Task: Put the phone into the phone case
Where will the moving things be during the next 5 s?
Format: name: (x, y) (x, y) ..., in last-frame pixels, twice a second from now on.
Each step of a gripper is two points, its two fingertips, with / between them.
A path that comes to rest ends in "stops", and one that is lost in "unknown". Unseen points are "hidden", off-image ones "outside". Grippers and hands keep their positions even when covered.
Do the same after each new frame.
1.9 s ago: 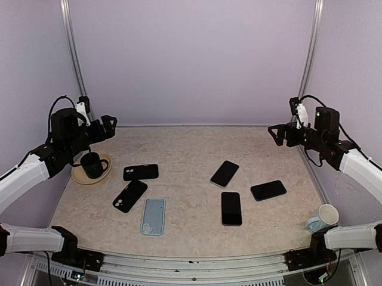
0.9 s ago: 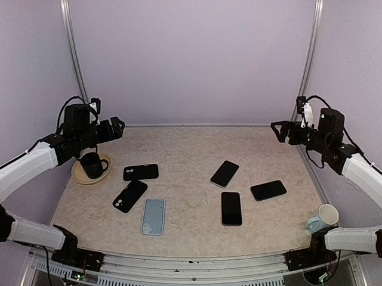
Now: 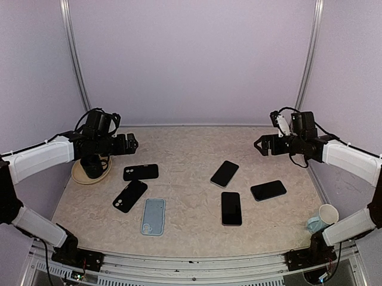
black phone: (224, 173) (224, 173) (224, 173) (224, 173) (224, 173) (224, 173) (220, 170) (220, 166) stops
robot's left gripper: (116, 147)/(138, 145) (124, 150)/(145, 148) (144, 154)/(165, 154) (171, 157)/(192, 157) (176, 153)/(196, 152) (174, 154)/(194, 152) (171, 152)/(191, 150) (170, 151)/(190, 148) (165, 149)/(186, 146) (159, 148)/(179, 145) (156, 148)/(177, 145)
robot's right gripper: (255, 144)/(273, 142) (243, 157)/(262, 150) (244, 161)/(263, 154) (241, 164)/(260, 155) (235, 184)/(252, 170) (229, 186)/(245, 171) (222, 179)/(238, 165) (215, 174)/(231, 159) (218, 167)/(232, 154) (215, 168)/(225, 154) (217, 163)/(226, 154)

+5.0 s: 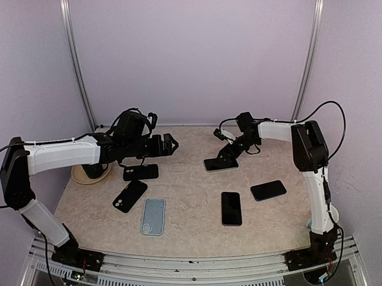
black phone: (221, 164) (221, 164) (219, 166) (218, 167) (218, 167) (218, 167) (216, 166) (214, 165) (213, 165) (201, 161) (194, 159)
robot's left gripper: (156, 148)/(177, 145) (156, 149)/(176, 146) (153, 151)/(174, 148) (147, 149)/(168, 145) (144, 149)/(165, 144) (144, 149)/(164, 144) (141, 151)/(161, 147) (143, 152)/(163, 147) (155, 156)/(173, 150) (165, 157)/(181, 151) (177, 154)/(189, 149)
robot's right gripper: (217, 162)/(226, 153) (218, 166)/(227, 158) (220, 175)/(230, 164) (219, 175)/(228, 161) (217, 174)/(224, 161) (217, 174)/(222, 162) (217, 174)/(222, 163) (216, 176)/(221, 164) (213, 173)/(218, 160) (201, 170)/(206, 154) (194, 169)/(200, 151)

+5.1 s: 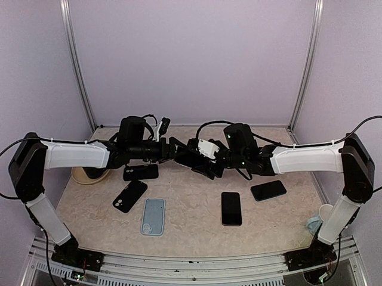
black phone: (193, 159) (195, 159) (196, 159) (194, 160) (187, 155) (185, 145) (190, 142) (195, 139) (197, 138) (199, 139) (201, 139)
robot's left gripper: (179, 154)/(190, 150) (185, 154)/(188, 153) (186, 153)/(187, 153) (183, 155)/(184, 155) (174, 151)/(175, 150) (171, 141)/(172, 141) (174, 135)/(174, 134) (179, 134)/(179, 134) (182, 135)/(182, 135) stops
robot's right gripper: (193, 169)/(199, 151) (194, 168)/(201, 150) (195, 168)/(201, 150) (194, 165)/(205, 140) (200, 148)/(213, 131) (209, 135)/(217, 132) (208, 130)/(215, 134) (207, 134)/(208, 140) (206, 136)/(206, 141) (204, 141)/(204, 145) (203, 144)/(203, 144)

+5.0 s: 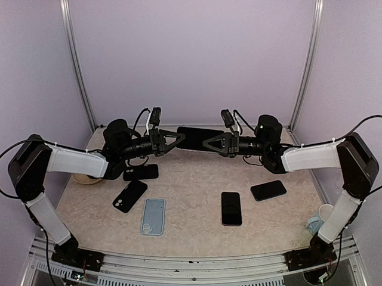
black phone: (201, 139) (200, 141) (201, 146) (203, 149) (203, 149) (203, 148) (203, 147) (202, 148) (202, 149) (207, 153) (211, 155)
black phone case: (141, 172) (141, 172) (141, 172) (141, 172) (141, 172) (141, 172) (141, 172) (146, 171) (158, 170) (172, 170) (183, 170)
robot's left gripper: (184, 137)/(184, 137) (175, 137)/(177, 129) (156, 142)/(165, 131) (130, 156)/(145, 143) (122, 162)/(140, 151) (120, 170)/(139, 161) (121, 173)/(140, 165) (128, 171)/(147, 162) (142, 170)/(160, 161) (155, 169)/(173, 161) (166, 170)/(183, 162)
robot's right gripper: (203, 144)/(203, 144) (203, 144)/(203, 144) (205, 149)/(205, 150) (207, 152)/(207, 152) (206, 151)/(207, 152) (206, 151)/(207, 151) (206, 151)/(207, 152) (204, 150)/(205, 150) (204, 152)/(205, 153) (208, 156)/(209, 156) (211, 158)/(211, 158)

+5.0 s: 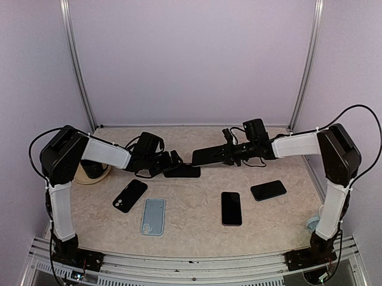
black phone: (211, 155) (209, 157) (207, 158) (206, 162) (204, 164) (203, 165) (201, 166) (199, 167) stops
black phone case: (182, 170) (188, 170) (192, 170) (197, 171) stops
robot's left gripper: (165, 169)/(182, 162) (170, 169)/(187, 162) (174, 169)/(190, 161) (179, 169)/(194, 162) (179, 169)/(194, 162) stops
robot's right gripper: (212, 158)/(212, 158) (212, 159)/(212, 160) (209, 160)/(210, 161) (208, 163)/(209, 164) (206, 166)/(207, 166) (205, 168)/(206, 168) (204, 168)/(205, 169) (202, 168)/(203, 169) stops

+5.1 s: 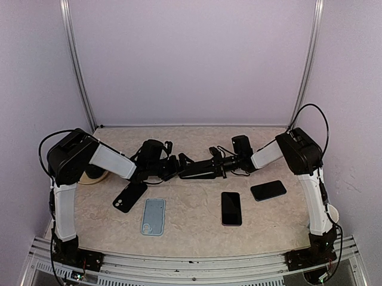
black phone: (197, 169) (198, 163) (197, 164) (197, 165) (197, 164) (197, 164) (197, 163) (197, 162) (196, 161) (195, 157) (193, 156)
black phone case: (197, 173) (196, 169) (196, 170) (196, 170) (196, 169) (196, 169) (196, 167) (195, 166) (195, 164) (194, 161) (193, 158)
robot's left gripper: (179, 172)/(194, 164) (179, 173)/(194, 164) (184, 175)/(195, 167) (186, 173)/(193, 167) (187, 173)/(191, 169) (187, 173)/(191, 169) (188, 171)/(190, 168) (189, 169)/(190, 167) (190, 167)/(190, 166) (188, 164)/(189, 163) (185, 162)/(186, 162)
robot's right gripper: (200, 170)/(200, 171) (200, 166)/(200, 166) (200, 166)/(200, 167) (199, 166)/(199, 167) (199, 167)/(199, 168) (200, 167)/(200, 167) (201, 165)/(201, 166) (201, 165)/(201, 166) (200, 163)/(201, 166) (203, 158)/(204, 162) (207, 156)/(208, 159)

